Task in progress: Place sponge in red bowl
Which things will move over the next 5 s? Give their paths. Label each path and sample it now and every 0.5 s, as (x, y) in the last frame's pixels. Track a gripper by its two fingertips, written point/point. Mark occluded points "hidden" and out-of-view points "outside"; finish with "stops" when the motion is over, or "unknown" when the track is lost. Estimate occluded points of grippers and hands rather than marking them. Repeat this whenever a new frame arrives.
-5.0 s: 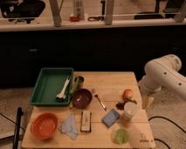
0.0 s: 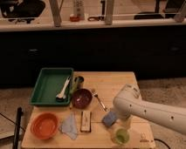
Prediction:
blue sponge: (110, 118) (110, 118) (110, 118) (110, 118) (110, 118) (111, 118) (110, 117) (109, 116) (108, 115) (107, 114) (106, 113)
robot's right gripper: (126, 129)/(111, 112) (126, 129)/(111, 111) (129, 125)/(113, 107) (124, 124)/(108, 108) (119, 123)/(103, 109) (119, 125)/(104, 111) (121, 126)/(106, 112) (116, 124)/(108, 116) (112, 118)/(111, 117) (111, 116)/(110, 115) (107, 112)/(106, 112)

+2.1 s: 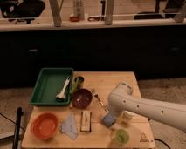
blue sponge: (110, 118) (111, 118) (110, 117) (109, 116) (108, 115) (107, 114) (105, 114) (99, 115) (93, 116) (86, 117) (80, 118)
robot's right gripper: (118, 123)/(102, 109) (120, 125)/(105, 111) (121, 126)/(106, 112) (115, 123)/(109, 117) (112, 117)/(111, 116) (110, 115)/(109, 114) (106, 113)/(105, 112) (98, 113)/(97, 112) (91, 114)/(90, 113) (84, 115)/(83, 114) (77, 116)/(76, 115)

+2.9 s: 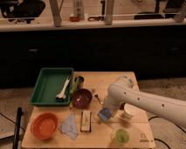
blue sponge: (106, 113) (100, 115) (94, 116) (88, 117) (81, 118) (75, 119) (69, 121) (63, 122) (56, 123) (50, 124) (44, 126)
robot's right gripper: (107, 112)/(106, 112) (100, 113)/(99, 112) (93, 114)/(92, 113) (86, 115)/(85, 114) (78, 116)/(77, 115) (69, 118)/(68, 117) (59, 119)/(58, 119) (51, 120)/(50, 120) (47, 121)/(46, 121) (45, 122)/(44, 121) (47, 123)/(39, 122)

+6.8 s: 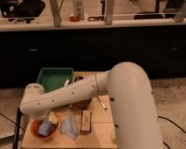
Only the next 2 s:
robot's right gripper: (53, 124)/(32, 120) (54, 124)/(33, 119) (55, 123)/(33, 118) (55, 122)/(34, 117) (55, 121)/(33, 116)

